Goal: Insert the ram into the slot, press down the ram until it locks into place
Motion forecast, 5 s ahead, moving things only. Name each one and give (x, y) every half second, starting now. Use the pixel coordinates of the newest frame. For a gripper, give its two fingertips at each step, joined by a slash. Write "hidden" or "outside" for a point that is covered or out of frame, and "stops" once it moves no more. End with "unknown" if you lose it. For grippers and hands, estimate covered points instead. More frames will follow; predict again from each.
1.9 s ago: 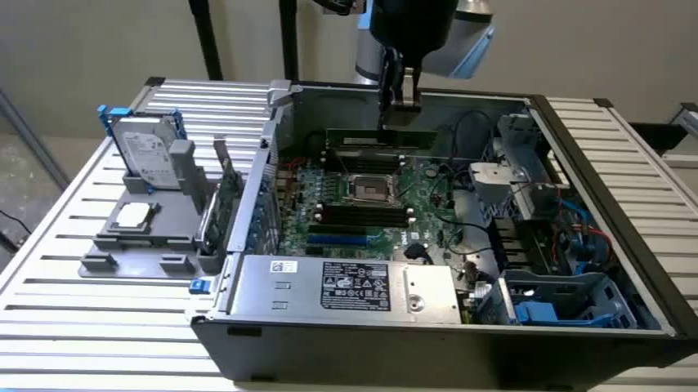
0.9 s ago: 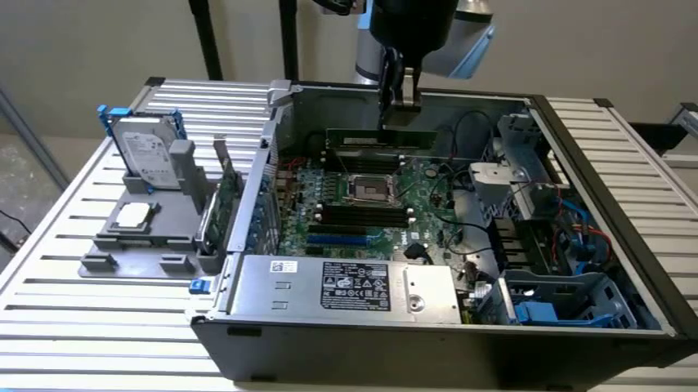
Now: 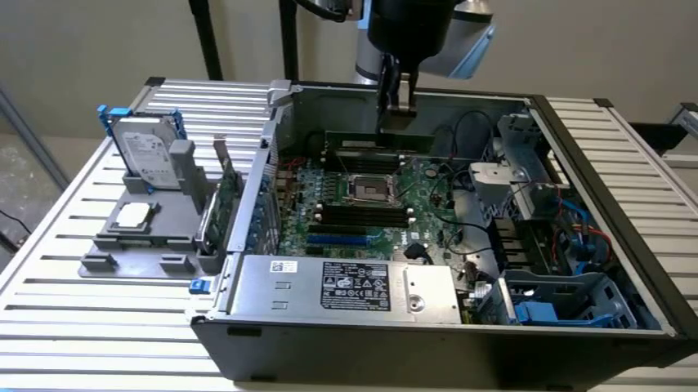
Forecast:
green RAM stick: (380, 143) (378, 145) (376, 148) (375, 151) (375, 155) (374, 160) (373, 166) (373, 171) (372, 175) (371, 181) (370, 186)
gripper: (383, 138)/(384, 140) (382, 142)/(382, 144) (381, 146)/(381, 148) (380, 149)/(380, 151) (379, 153)/(379, 155) (378, 159)/(378, 160) (377, 164)/(377, 165) (376, 169)/(376, 171) (375, 175)/(376, 176) (375, 179)/(375, 181) (374, 185)/(374, 187)

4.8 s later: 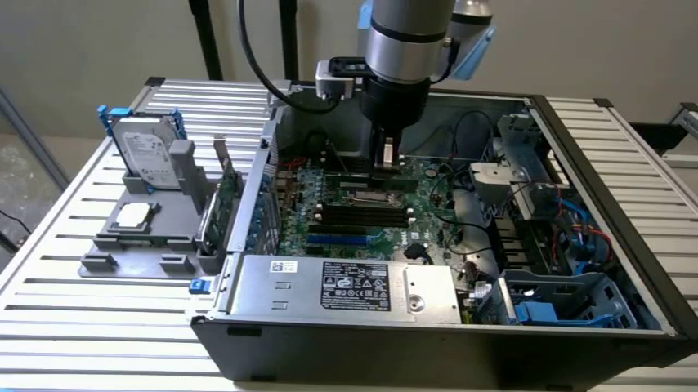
green RAM stick: (371, 184) (370, 189) (369, 195) (368, 200) (368, 203) stops
gripper: (375, 183)/(375, 184) (374, 189)/(374, 191) (374, 195)/(374, 197) (372, 199)/(372, 201) (371, 201)/(371, 203) (370, 202)/(370, 204) stops

